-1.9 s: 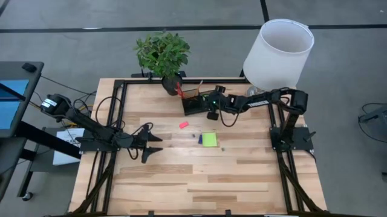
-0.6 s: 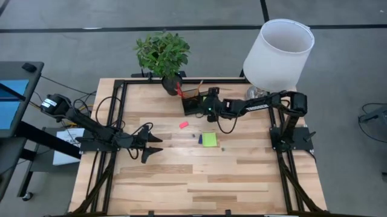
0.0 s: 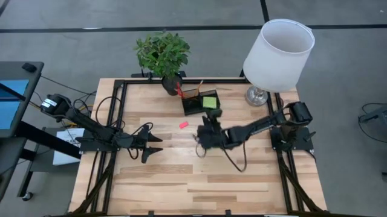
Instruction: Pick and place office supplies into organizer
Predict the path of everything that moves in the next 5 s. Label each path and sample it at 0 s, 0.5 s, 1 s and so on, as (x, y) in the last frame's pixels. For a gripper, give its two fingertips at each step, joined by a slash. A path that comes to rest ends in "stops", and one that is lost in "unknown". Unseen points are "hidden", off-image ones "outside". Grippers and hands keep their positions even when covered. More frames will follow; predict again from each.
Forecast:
robot's right gripper: (203, 115)/(205, 108) (203, 138)/(209, 131) (218, 149)/(223, 144) (223, 154)/(228, 148) (222, 152)/(227, 147) (221, 152)/(226, 146) (221, 149)/(224, 145) (222, 147)/(222, 147) (217, 142)/(217, 142) (205, 118)/(205, 118) (193, 112)/(193, 112)

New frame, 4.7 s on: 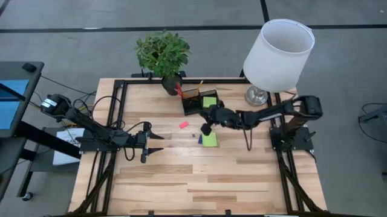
robot's left gripper: (165, 139)/(164, 148) (165, 139)/(164, 148) (165, 139)/(164, 148) (165, 139)/(164, 148) (165, 139)/(164, 148) (165, 137)/(164, 146) (165, 139)/(164, 148) (171, 135)/(170, 144) (182, 139)/(179, 148) (197, 149)/(194, 157) (194, 139)/(191, 147)
robot's right gripper: (199, 114)/(199, 114) (190, 112)/(190, 112) (191, 108)/(191, 108) (192, 107)/(192, 107) (191, 109)/(193, 105) (193, 118)/(195, 113) (223, 143)/(224, 138) (228, 152)/(230, 148) stops

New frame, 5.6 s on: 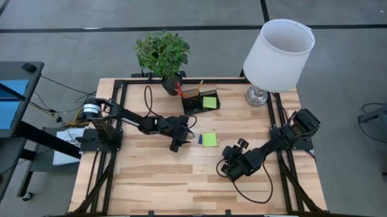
robot's left gripper: (193, 133)/(191, 141) (197, 135)/(195, 143) (195, 135)/(193, 142) (192, 135)/(191, 142) (186, 133)/(185, 140) (189, 133)/(187, 140) (192, 134)/(190, 141) (191, 135)/(190, 138) (191, 132)/(191, 132) (191, 135)/(191, 135) (190, 133)/(189, 136)

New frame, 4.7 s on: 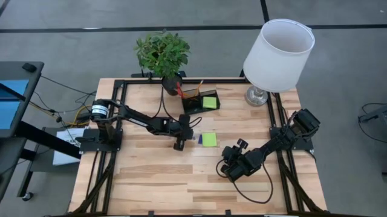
robot's left gripper: (190, 135)/(189, 135) (192, 135)/(190, 140) (194, 138)/(193, 143) (195, 136)/(194, 141) (195, 138)/(193, 143) (195, 138)/(194, 141) (194, 136)/(194, 136) (191, 121)/(191, 121) (189, 108)/(189, 108) stops

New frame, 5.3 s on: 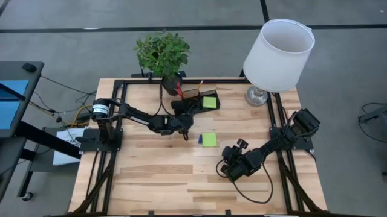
red-handled scissors: (181, 93) (181, 93) (181, 93) (181, 92) (182, 91) (183, 90) (189, 90) (195, 90) stops
robot's left gripper: (187, 109)/(188, 113) (185, 121)/(186, 125) (183, 123)/(184, 127) (183, 127)/(183, 128) (189, 117)/(189, 117) (194, 107)/(194, 107) (191, 105)/(192, 107) (193, 109)/(194, 112) (197, 138)/(197, 141) (199, 134)/(200, 138) (197, 130)/(199, 132)

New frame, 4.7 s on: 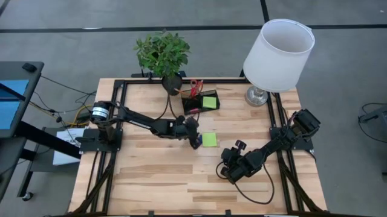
robot's left gripper: (197, 130)/(199, 132) (196, 130)/(199, 132) (193, 132)/(196, 134) (178, 135)/(181, 139) (174, 145)/(177, 149) (172, 142)/(174, 145) (167, 134)/(170, 137) stops
robot's right gripper: (224, 156)/(226, 152) (224, 160)/(226, 156) (224, 163)/(226, 158) (210, 152)/(209, 147) (207, 141)/(204, 137) (202, 141)/(199, 137) (199, 135)/(196, 132) (198, 137)/(194, 134) (195, 139)/(193, 137) (193, 136)/(193, 136) (194, 136)/(191, 134)

